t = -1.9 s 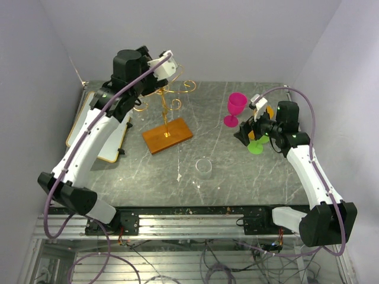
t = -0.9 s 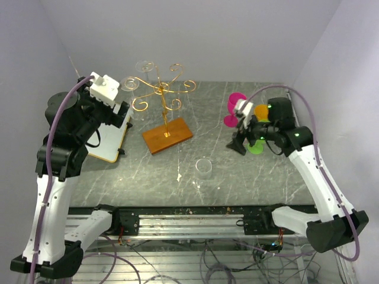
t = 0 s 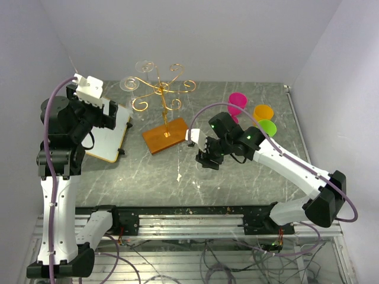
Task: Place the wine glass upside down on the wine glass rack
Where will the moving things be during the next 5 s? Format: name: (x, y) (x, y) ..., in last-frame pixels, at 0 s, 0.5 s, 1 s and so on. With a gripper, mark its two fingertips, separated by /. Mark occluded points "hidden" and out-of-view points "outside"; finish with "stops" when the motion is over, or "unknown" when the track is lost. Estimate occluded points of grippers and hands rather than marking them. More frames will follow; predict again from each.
clear wine glass: (203, 172) (203, 170) (204, 169) (212, 156) (225, 123) (228, 96) (227, 73) (222, 70) (217, 69) (217, 69) (216, 72)
robot's left gripper: (92, 96)/(117, 106) (92, 96)/(117, 106) (95, 97)/(119, 106) (96, 86)/(118, 92) (109, 74)/(128, 80) (144, 72)/(160, 79) (159, 69)/(173, 74) (174, 69)/(186, 72) (186, 72)/(194, 73) (189, 72)/(192, 73) (189, 72)/(189, 72)
robot's right gripper: (203, 166)/(204, 155) (203, 163)/(204, 157) (203, 160)/(203, 157) (210, 149)/(210, 148) (240, 113)/(241, 112) (253, 76)/(254, 75) (249, 62)/(250, 61) (242, 57)/(243, 56) (239, 58)/(240, 58) (238, 59)/(239, 58) (237, 63)/(238, 62)

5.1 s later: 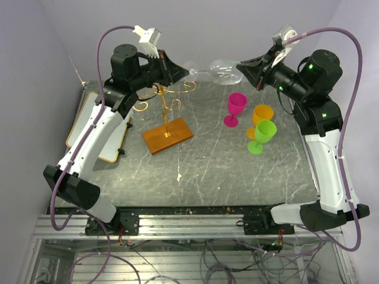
clear wine glass: (216, 72) (206, 72) (178, 56) (149, 35) (149, 27) (170, 43) (174, 64) (175, 76) (174, 80) stops
robot's left gripper: (189, 72)/(189, 72) (177, 69)/(177, 69) (145, 55)/(145, 55) (114, 31)/(114, 31) (118, 17)/(118, 17) (151, 26)/(151, 26) (163, 41)/(163, 41) (165, 52)/(165, 52) (164, 57)/(164, 57) (163, 59)/(163, 59) (162, 63)/(162, 63)
robot's right gripper: (237, 65)/(238, 63) (236, 72)/(246, 62) (250, 81)/(267, 69) (235, 131)/(249, 115) (233, 143)/(245, 127) (233, 146)/(244, 130) stops

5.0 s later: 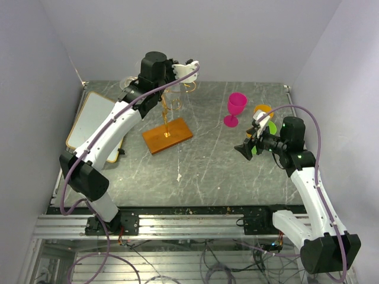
clear wine glass: (174, 83) (177, 85) (181, 87) (185, 87) (188, 85) (188, 83) (185, 82) (183, 83) (181, 83) (179, 83) (176, 83)
robot's left gripper: (162, 62)/(162, 62) (166, 65)/(166, 65) (170, 67)/(170, 67) (174, 67)/(174, 67) (178, 63)/(178, 63) (177, 63)/(177, 63) (174, 63)/(174, 63) (174, 66)/(174, 66) (174, 66)/(175, 68) (175, 68)/(176, 70) (173, 66)/(175, 73)

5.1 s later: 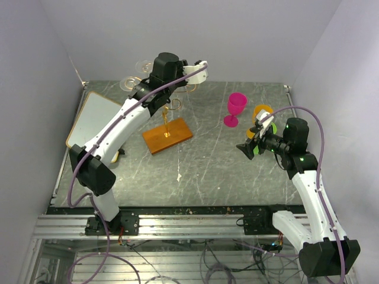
pink wine glass: (235, 109) (235, 109) (235, 109) (235, 109) (235, 109) (236, 109) (235, 112) (238, 106) (238, 100) (237, 95) (231, 85)
robot's left gripper: (172, 65)/(175, 72) (170, 64)/(174, 76) (152, 58)/(167, 81) (122, 81)/(143, 101) (82, 100)/(111, 111) (87, 108)/(114, 118) (89, 109)/(115, 120) (91, 111)/(117, 120) (97, 117)/(122, 125) (110, 111)/(131, 119) (118, 91)/(138, 98)
robot's right gripper: (237, 145)/(249, 129) (238, 144)/(251, 129) (242, 141)/(257, 127) (249, 121)/(266, 110) (244, 96)/(256, 91) (242, 103)/(248, 101) (244, 103)/(246, 102) (245, 99)/(246, 98) (247, 91)/(248, 91) (253, 85)/(254, 84) (248, 74)/(249, 73)

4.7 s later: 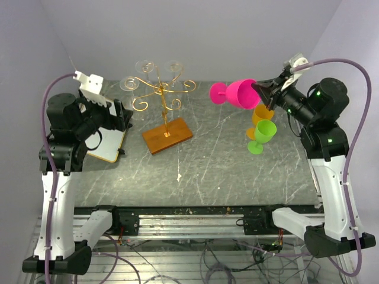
pink wine glass: (236, 93) (229, 81) (220, 74) (215, 77) (214, 80) (210, 84) (200, 88) (182, 104) (166, 118) (161, 117) (159, 112)
robot's left gripper: (111, 104)/(132, 111) (129, 83)/(148, 90) (163, 80)/(179, 86) (184, 83)/(193, 86) (187, 82)/(189, 83) (185, 83)/(185, 83) (170, 79)/(170, 79) (153, 85)/(153, 85) (144, 97)/(144, 97) (142, 100)/(142, 100) (146, 92)/(146, 92)
robot's right gripper: (253, 83)/(254, 82) (246, 69)/(247, 68) (240, 60)/(241, 60) (232, 65)/(233, 64) (233, 68)/(233, 67) (231, 78)/(235, 72) (236, 91)/(250, 73) (238, 99)/(258, 80) (234, 130)/(252, 115) (234, 134)/(251, 119) (234, 134)/(250, 119)

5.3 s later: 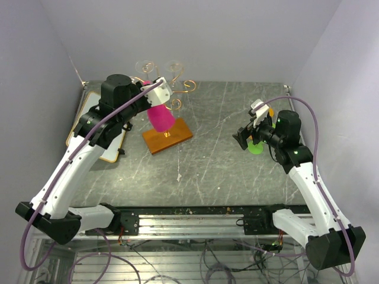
pink wine glass: (158, 109) (152, 112) (147, 114) (144, 119) (149, 122) (152, 124) (152, 124) (151, 120) (150, 116) (148, 117) (147, 119)
robot's left gripper: (142, 91)/(142, 91) (138, 92)/(138, 92) (135, 94)/(135, 94) (133, 100)/(133, 100) (140, 102)/(140, 102) (144, 105)/(144, 105) (144, 104)/(145, 107) (143, 105)/(145, 111) (141, 112)/(147, 128) (136, 120)/(150, 142) (129, 124)/(145, 143)
robot's right gripper: (233, 135)/(250, 120) (233, 135)/(250, 120) (234, 135)/(250, 120) (234, 135)/(251, 120) (235, 135)/(252, 120) (235, 134)/(252, 120) (235, 135)/(252, 120) (236, 134)/(253, 120) (243, 131)/(261, 119) (277, 122)/(297, 120) (275, 131)/(287, 131)

